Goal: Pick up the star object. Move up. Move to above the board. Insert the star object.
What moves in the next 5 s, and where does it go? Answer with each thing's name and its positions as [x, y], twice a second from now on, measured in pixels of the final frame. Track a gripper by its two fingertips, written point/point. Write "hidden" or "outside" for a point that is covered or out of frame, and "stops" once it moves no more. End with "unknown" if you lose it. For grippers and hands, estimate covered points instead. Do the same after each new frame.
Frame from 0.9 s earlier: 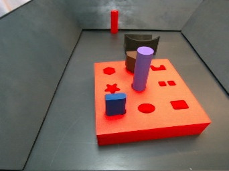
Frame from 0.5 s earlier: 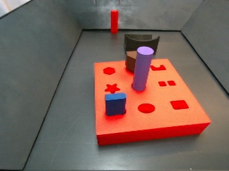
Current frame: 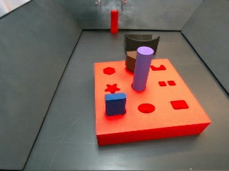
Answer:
red star peg: [114, 22] [114, 22] [113, 22] [113, 22] [114, 19] [114, 11] [117, 3] hidden hidden hidden hidden
gripper: [122, 11]/[103, 12] [122, 17]/[105, 18] [117, 18]/[109, 18] [117, 19]/[109, 19] [118, 16]/[110, 17] [119, 6]/[110, 6] outside outside outside outside outside

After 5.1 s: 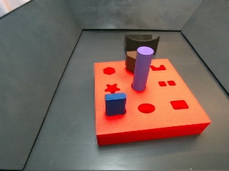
red star peg: hidden hidden hidden hidden hidden [113, 1] [111, 26] [108, 51] [108, 70] [110, 70] [114, 72]
gripper: outside outside outside outside outside outside [123, 16]/[106, 16] [119, 42]/[102, 42] [118, 62]/[101, 63] [120, 62]/[103, 63] [125, 63]/[109, 63]

